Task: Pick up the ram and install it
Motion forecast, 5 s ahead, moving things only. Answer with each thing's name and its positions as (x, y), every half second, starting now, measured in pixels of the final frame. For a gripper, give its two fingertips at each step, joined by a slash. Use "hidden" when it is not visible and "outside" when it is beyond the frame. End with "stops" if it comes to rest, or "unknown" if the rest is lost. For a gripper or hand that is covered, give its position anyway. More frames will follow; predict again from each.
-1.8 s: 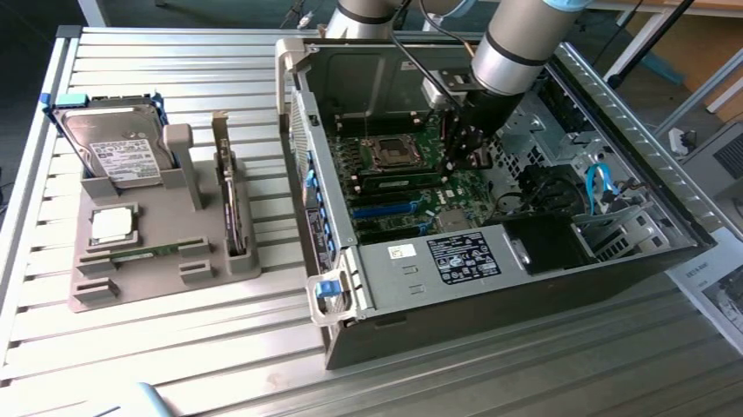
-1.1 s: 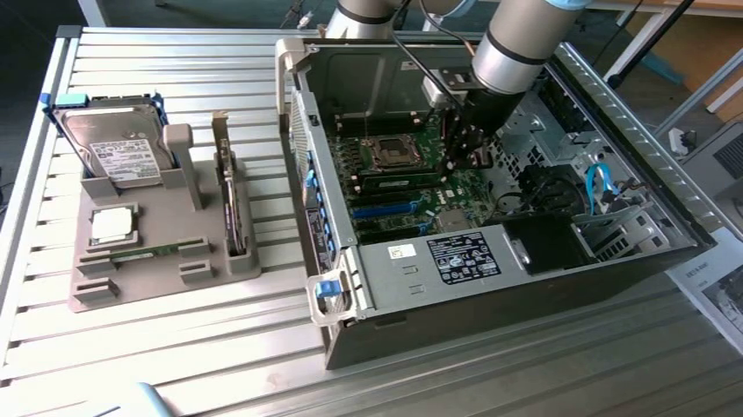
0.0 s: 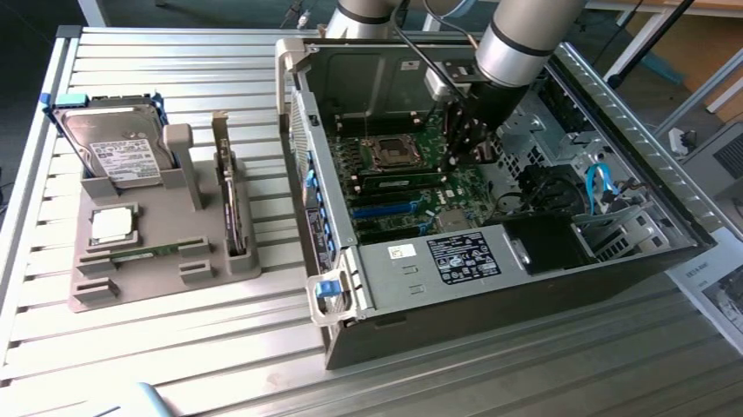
black robot gripper: (440, 169)/(445, 168) (440, 168)/(445, 167) (437, 168)/(442, 167) (430, 169)/(435, 168) (423, 169)/(428, 168) (416, 170)/(421, 169) (410, 170)/(414, 169) (403, 171)/(408, 170) stops

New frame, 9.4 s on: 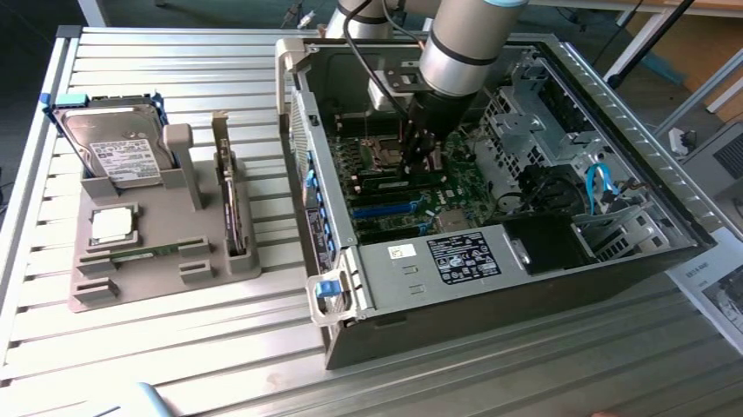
black robot gripper: (398, 177)/(403, 176) (399, 175)/(404, 174) (400, 173)/(405, 172) (401, 170)/(406, 169) (402, 167)/(407, 166) (397, 166)/(401, 165) (382, 168)/(387, 167) (372, 169)/(376, 168) (366, 171)/(370, 170) stops

